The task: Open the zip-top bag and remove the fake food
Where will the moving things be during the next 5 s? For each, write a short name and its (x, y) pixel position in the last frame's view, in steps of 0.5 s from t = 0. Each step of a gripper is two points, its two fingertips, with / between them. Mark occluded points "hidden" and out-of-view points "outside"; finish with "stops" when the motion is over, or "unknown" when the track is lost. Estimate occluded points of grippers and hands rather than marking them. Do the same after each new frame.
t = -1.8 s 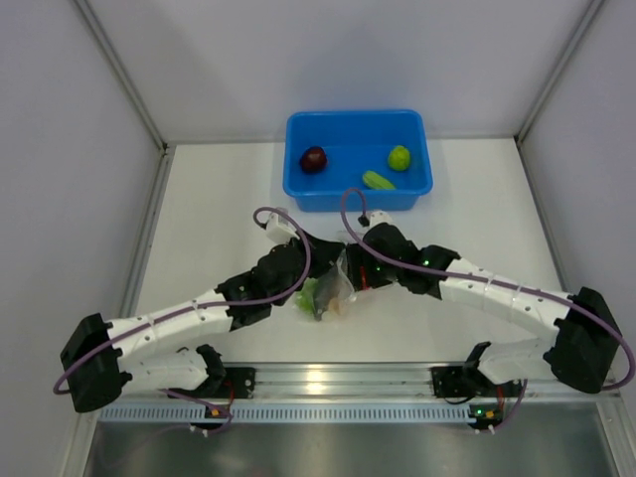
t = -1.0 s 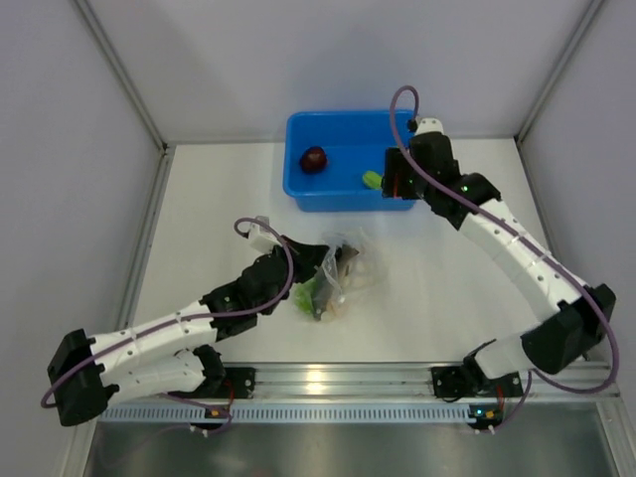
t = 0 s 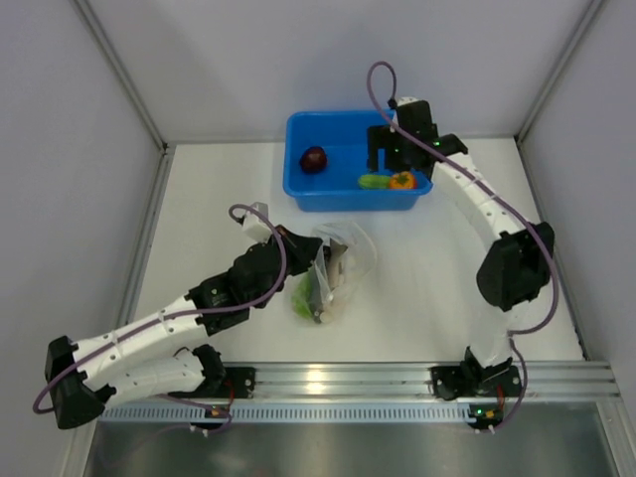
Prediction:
clear zip-top bag: (336, 268) (341, 261) (336, 267) (332, 272) (331, 277) (328, 278) (325, 279) (324, 279) (325, 277) (326, 274) (327, 270)
toy garlic bulb: (328, 312) (338, 305) (340, 302) (338, 303) (328, 307) (324, 307) (323, 306) (324, 302) hidden hidden hidden
grey toy fish: (326, 279) (334, 273) (331, 277) (327, 281) (318, 283) (316, 283) (313, 283) (312, 283) (313, 282) (316, 279) (318, 276)
robot's left gripper: (319, 240)/(319, 240) (322, 233)/(322, 233) (332, 230)/(332, 230) (336, 233)/(336, 233) (334, 240)/(334, 240) (330, 243)/(330, 243) (329, 244)/(329, 244) (328, 246)/(328, 246) (325, 247)/(325, 247) (315, 245)/(315, 245) (309, 243)/(309, 243)
robot's right gripper: (370, 166)/(401, 163) (367, 212)/(384, 211) (344, 250)/(362, 248) (334, 276)/(350, 274) (327, 300)/(344, 297) (329, 291)/(347, 288) (326, 294)/(346, 290) (332, 292)/(345, 289) (336, 273)/(350, 269) (368, 206)/(383, 205) (382, 158)/(402, 159)

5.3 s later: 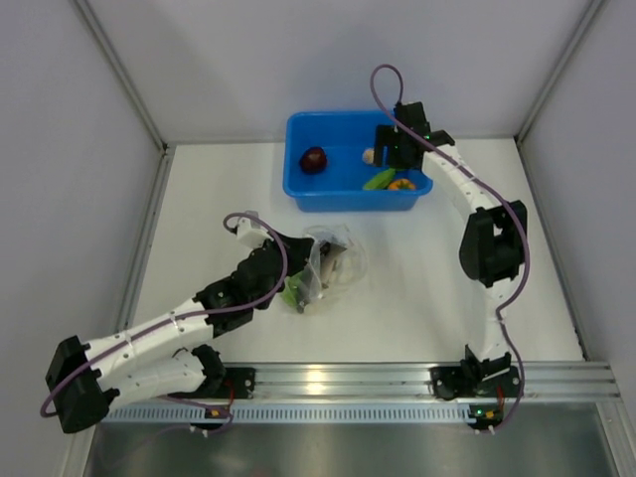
clear zip-top bag: (327, 267) (328, 266) (330, 265) (338, 266) (338, 270) (335, 272) (333, 270) (334, 270) (339, 268) (345, 261) (347, 263)
grey toy fish: (318, 274) (320, 273) (323, 271) (333, 272) (337, 275) (335, 275) (332, 272) (336, 269) (342, 262) (349, 252) (349, 251)
green toy grapes: (294, 289) (296, 287) (301, 285) (315, 285) (321, 287) (319, 289) (321, 285) (322, 285) (327, 285) (334, 283) (338, 287)
robot's left gripper: (311, 239)/(311, 239) (312, 234)/(312, 234) (319, 229)/(319, 229) (329, 231)/(329, 231) (336, 230)/(336, 230) (335, 232)/(335, 232) (327, 237)/(327, 237) stops
robot's right gripper: (377, 164)/(404, 166) (376, 170)/(399, 172) (344, 228)/(359, 229) (333, 239)/(347, 240) (334, 254)/(347, 256) (327, 260)/(351, 263) (324, 259)/(347, 260) (336, 260)/(346, 260) (341, 262)/(351, 262) (349, 255)/(355, 255) (351, 254)/(356, 253)

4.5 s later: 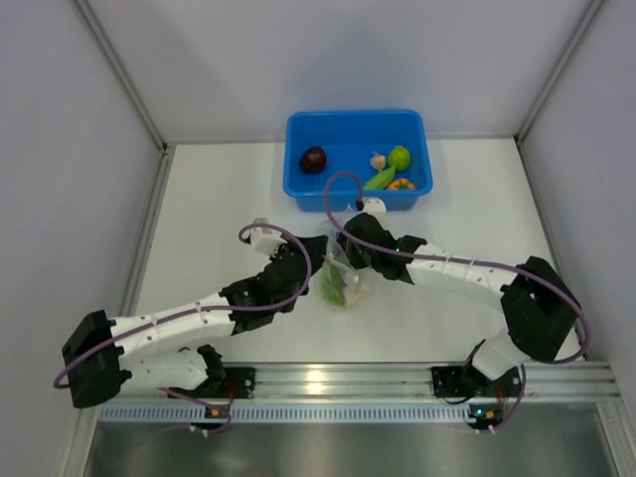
clear zip-top bag: (345, 261) (347, 263) (349, 265) (351, 267) (357, 270) (359, 269) (347, 263) (328, 256) (318, 256) (320, 258) (325, 257)
toy garlic bulb: (378, 161) (378, 161) (378, 161) (378, 161) (378, 161) (378, 161) (378, 161) (378, 161) (378, 161) (347, 173) (329, 182)
grey toy fish: (349, 252) (349, 251) (349, 250) (349, 248) (352, 236) (348, 209) (369, 170) (408, 131) (404, 137) (379, 156) (368, 165)
small dark round toy fruit: hidden hidden hidden hidden hidden (365, 250) (348, 251) (318, 253) (309, 253) stops
green toy grapes: (334, 283) (338, 287) (341, 290) (346, 294) (359, 295) (369, 289) (352, 287) (318, 289) (308, 291) stops
robot's left gripper: (324, 237)/(324, 237) (323, 238)/(323, 238) (323, 240)/(323, 240) (324, 239)/(324, 239) (325, 239)/(325, 239) (323, 240)/(323, 240) (319, 238)/(319, 238) (302, 234)/(302, 234) (294, 237)/(294, 237) (295, 236)/(295, 236) (298, 233)/(298, 233)
robot's right gripper: (349, 255)/(355, 254) (352, 254)/(357, 253) (347, 249)/(351, 248) (348, 248)/(352, 246) (353, 238)/(357, 235) (353, 199)/(358, 197) (343, 186)/(347, 186) (420, 121)/(423, 123) (407, 130)/(411, 131) (376, 141)/(407, 147) (367, 150)/(383, 154)

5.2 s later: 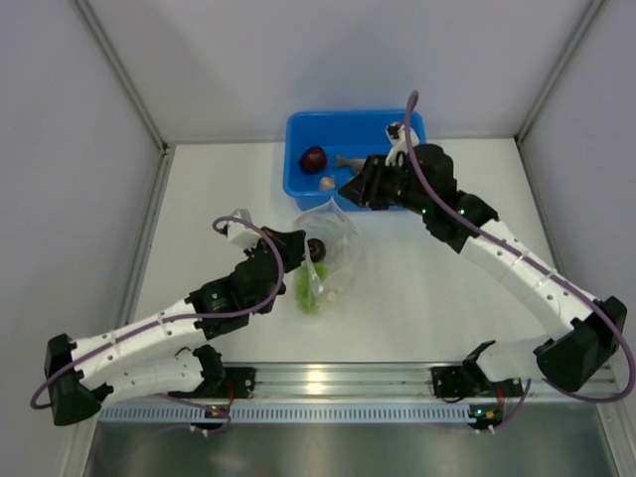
clear zip-top bag: (328, 255) (328, 261) (324, 267) (323, 266) (321, 266) (316, 267) (311, 267) (309, 267) (310, 271) stops
green toy grapes: (310, 288) (312, 290) (312, 291) (312, 293) (311, 293) (310, 294) (309, 293) (310, 293) (312, 295) (313, 298) (315, 300)
robot's left gripper: (302, 232)/(302, 232) (306, 232)/(306, 232) (306, 238)/(306, 238) (305, 241)/(305, 241) (304, 247)/(304, 247) (298, 249)/(298, 249) (291, 252)/(291, 252) (290, 251)/(290, 251) (288, 251)/(288, 251) (280, 245)/(280, 245) (283, 246)/(283, 246)
robot's right gripper: (340, 190)/(350, 190) (321, 229)/(329, 229) (315, 244)/(321, 244) (304, 251)/(314, 251) (304, 252)/(317, 252) (294, 253)/(313, 253) (280, 257)/(304, 256) (291, 256)/(311, 255) (297, 249)/(317, 246) (298, 279)/(317, 268) (296, 264)/(314, 250)

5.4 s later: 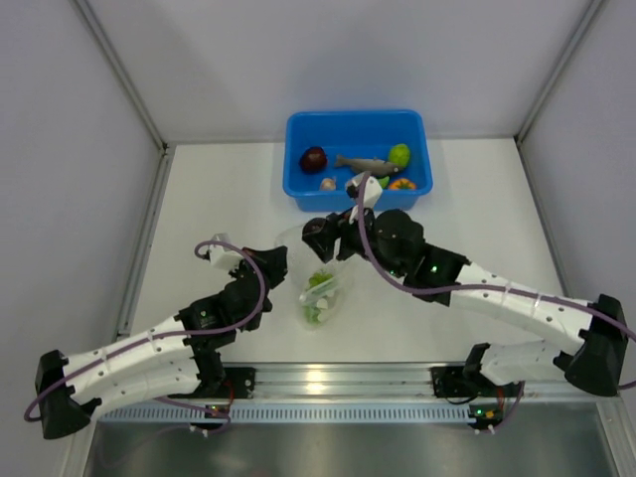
clear zip-top bag: (315, 272) (313, 268) (313, 267) (313, 267) (316, 267) (321, 269) (326, 272) (323, 277) (318, 279) (313, 283) (310, 286)
small dark round toy fruit: (315, 231) (355, 171) hidden (376, 187) hidden hidden (376, 187) stops
green toy grapes: (318, 297) (316, 296) (316, 295) (316, 295) (316, 295) (316, 295) (317, 295) (317, 298) (315, 302) (307, 306) (308, 306)
robot's left gripper: (283, 248)/(283, 248) (280, 247)/(280, 247) (282, 250)/(282, 250) (283, 251)/(283, 251) (288, 247)/(288, 247) (297, 244)/(297, 244) (305, 245)/(305, 245) (304, 253)/(304, 253) (292, 252)/(292, 252) (290, 254)/(290, 254) (286, 264)/(286, 264)
robot's right gripper: (306, 234)/(325, 223) (353, 153)/(373, 153) (356, 178)/(378, 179) (358, 173)/(387, 174) (358, 185)/(374, 184) (331, 231)/(336, 230) (322, 248)/(327, 247) (315, 248)/(319, 248) (308, 272)/(314, 271) (302, 288)/(321, 285) (299, 296)/(320, 293)

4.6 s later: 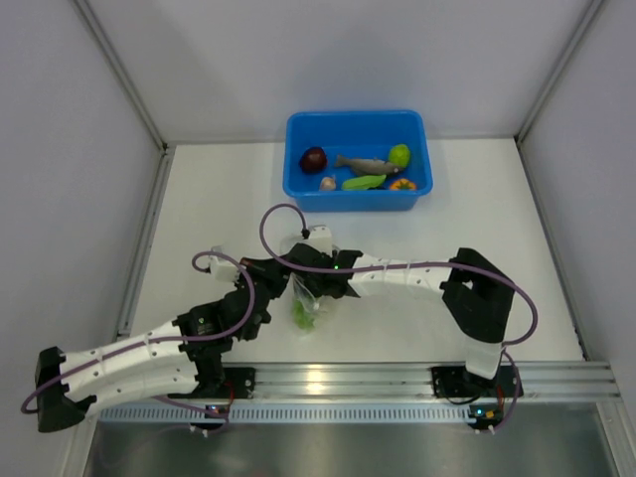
clear zip-top bag: (312, 283) (309, 286) (314, 287) (319, 287) (323, 288) (331, 286) (343, 277) (332, 281) (294, 265) (254, 247) (264, 239)
green toy grapes: (306, 306) (309, 306) (315, 304) (319, 285) (318, 275) (318, 257) (322, 220) (291, 220) (331, 182) (372, 146) (371, 158)
robot's left gripper: (290, 255)/(290, 255) (286, 264)/(286, 264) (287, 261)/(287, 261) (286, 259)/(286, 259) (290, 257)/(290, 257) (291, 257)/(291, 257) (290, 256)/(290, 256) (287, 255)/(287, 255) (259, 251)/(259, 251) (232, 232)/(232, 232) (246, 227)/(246, 227)
robot's right gripper: (300, 289)/(321, 286) (301, 296)/(319, 293) (316, 293)/(324, 292) (318, 277)/(326, 275) (316, 273)/(322, 269) (314, 257)/(321, 252) (321, 213)/(328, 210) (291, 211)/(295, 210) (329, 181)/(334, 181) (378, 128)/(385, 129) (364, 144)/(390, 146)

